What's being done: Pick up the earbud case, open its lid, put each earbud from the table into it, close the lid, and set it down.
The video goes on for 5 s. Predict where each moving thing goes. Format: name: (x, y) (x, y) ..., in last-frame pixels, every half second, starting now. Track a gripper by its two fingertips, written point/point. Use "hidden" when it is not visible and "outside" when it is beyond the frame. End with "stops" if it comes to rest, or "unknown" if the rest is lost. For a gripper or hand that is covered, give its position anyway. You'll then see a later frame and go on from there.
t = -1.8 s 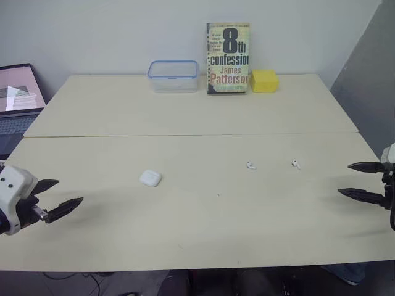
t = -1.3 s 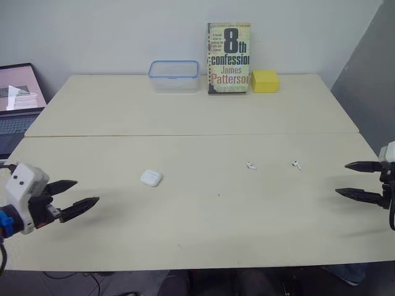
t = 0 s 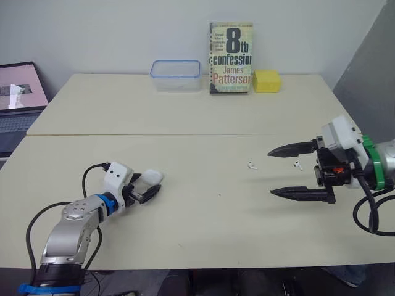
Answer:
white earbud case: (152, 178) (152, 177) (158, 182) (198, 181) (219, 182) (220, 182) (220, 182) (220, 184) (243, 179) (242, 179) (233, 180)
left gripper: (141, 174)/(161, 185) (145, 170)/(162, 181) (152, 175)/(167, 188) (197, 170)/(205, 192) (221, 169)/(222, 196) (223, 169)/(222, 196) (222, 169)/(222, 196) (220, 168)/(221, 202) (206, 165)/(211, 194) (216, 164)/(222, 193) (228, 165)/(233, 193)
right gripper: (267, 154)/(270, 191) (261, 155)/(264, 193) (261, 158)/(263, 194) (249, 175)/(243, 199) (230, 184)/(221, 197) (219, 186)/(213, 193) (218, 188)/(214, 192) (218, 189)/(214, 193) (246, 177)/(241, 188) (245, 175)/(241, 188) (238, 173)/(235, 188)

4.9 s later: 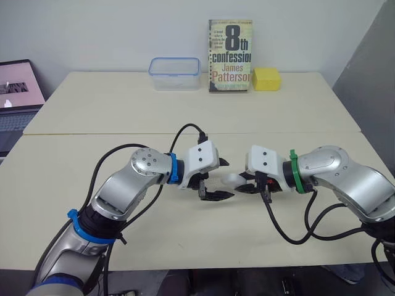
white earbud case: (234, 181) (227, 179) (220, 178) (216, 177) (224, 175) (226, 178) (219, 171) (208, 165) stops
white earbud: hidden hidden hidden (252, 165) (252, 165) (252, 165) hidden (252, 165) (252, 165) (252, 165) (262, 178)
left gripper: (230, 164)/(235, 194) (223, 167)/(228, 190) (217, 170)/(222, 185) (214, 172)/(220, 182) (221, 171)/(226, 181) (223, 175)/(228, 186) (215, 171)/(223, 180) (206, 166)/(213, 173) stops
right gripper: (237, 175)/(234, 189) (240, 166)/(238, 187) (242, 157)/(243, 185) (240, 151)/(242, 184) (226, 152)/(228, 184) (222, 148)/(224, 180) (238, 138)/(237, 170) (247, 146)/(240, 170) (247, 154)/(241, 170) (247, 160)/(244, 168) (258, 175)/(257, 181)

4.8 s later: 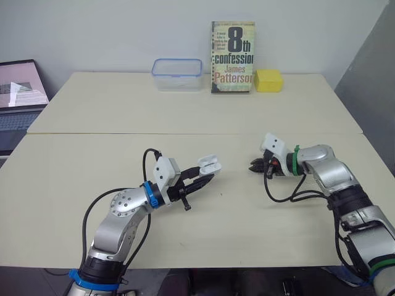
white earbud case: (210, 165) (210, 160) (211, 163) (210, 166) (213, 172) (214, 175) (213, 175) (215, 170) (217, 159) (219, 153) (219, 152)
white earbud: (254, 165) (275, 196) (290, 216) (305, 220) (305, 222) (305, 223) (305, 222) (295, 209) (247, 157) (214, 143) (213, 143)
left gripper: (207, 167)/(214, 175) (207, 161)/(215, 168) (208, 164)/(217, 171) (207, 168)/(215, 175) (209, 173)/(218, 180) (210, 176)/(218, 183) (209, 176)/(218, 183) (211, 171)/(220, 178) (214, 161)/(223, 167) (216, 154)/(226, 161) (216, 153)/(225, 161)
right gripper: (250, 163)/(249, 168) (270, 193)/(269, 200) (283, 213)/(285, 221) (297, 215)/(299, 226) (304, 206)/(307, 227) (303, 206)/(305, 231) (301, 210)/(301, 230) (291, 205)/(291, 212) (245, 153)/(242, 161) (213, 138)/(208, 144) (212, 139)/(207, 144)

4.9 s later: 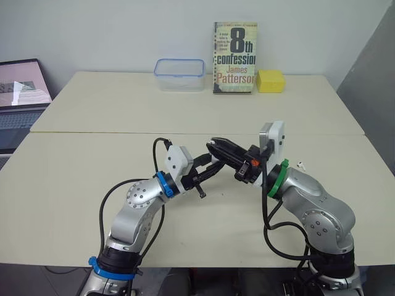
white earbud case: (219, 152) (218, 151) (218, 151) (218, 151) (218, 151) (218, 152) (218, 152) (217, 154) (217, 154) (215, 157) (214, 161)
white earbud: (212, 143) (215, 144) (213, 147) (214, 150) (215, 151) (215, 153) (216, 155) (215, 157) (214, 157) (213, 161) (211, 164)
white earbud: (299, 165) (299, 165) (299, 165) (299, 165) hidden hidden hidden (302, 165) (301, 165) (307, 192) (315, 214)
left gripper: (216, 154)/(225, 162) (215, 152)/(224, 160) (214, 152)/(223, 160) (214, 152)/(223, 160) (214, 153)/(224, 160) (215, 153)/(224, 160) (215, 154)/(224, 160) (214, 155)/(223, 162) (214, 155)/(223, 162) (212, 159)/(221, 166) (210, 162)/(220, 169)
right gripper: (211, 139)/(206, 144) (214, 139)/(209, 145) (213, 142)/(207, 148) (220, 144)/(214, 151) (248, 146)/(240, 156) (276, 149)/(265, 160) (299, 151)/(286, 164) (301, 160)/(293, 167) (299, 163)/(295, 167) (305, 189)/(304, 195) (312, 211)/(315, 219)

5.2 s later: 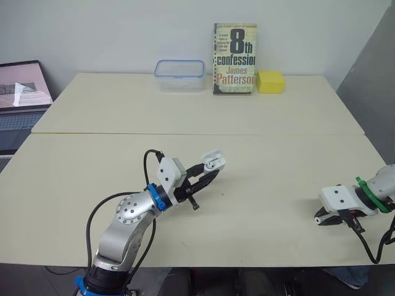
white earbud: (318, 220) (318, 219) (320, 219) (320, 219) (317, 218) (317, 218) (317, 217) (317, 217) (317, 217) (293, 188) (269, 160)
right gripper: (314, 216)/(318, 224) (309, 207)/(319, 228) (313, 205)/(323, 227) (314, 202)/(322, 224) (315, 213)/(318, 216) (315, 212)/(318, 217) (314, 211)/(317, 219) (313, 211)/(316, 221) (312, 211)/(315, 223) (289, 183)/(290, 194) (267, 155)/(265, 165)

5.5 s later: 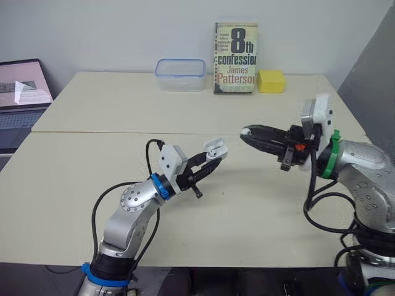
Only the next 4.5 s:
white earbud case: (215, 150) (218, 146) (218, 146) (218, 146) (217, 146) (218, 147) (224, 149) (227, 153) (229, 157) (230, 161)
white earbud: (212, 153) (215, 149) (215, 149) (215, 149) (214, 149) (215, 150) (220, 152) (223, 155) hidden hidden
white earbud: (246, 131) (230, 129) (225, 135) (224, 139) (224, 143) (225, 146) (230, 149) (233, 151) hidden hidden
left gripper: (212, 151)/(222, 158) (215, 147)/(225, 154) (215, 147)/(225, 154) (215, 147)/(225, 154) (214, 147)/(224, 154) (215, 148)/(224, 155) (220, 150)/(230, 158) (223, 153)/(232, 161) (224, 155)/(233, 163) (226, 157)/(234, 165)
right gripper: (244, 127)/(240, 136) (230, 124)/(225, 132) (226, 130)/(220, 138) (229, 129)/(222, 142) (237, 127)/(228, 147) (242, 122)/(233, 144) (231, 114)/(230, 118) (224, 127)/(224, 130) (228, 137)/(227, 139) (231, 146)/(231, 149)

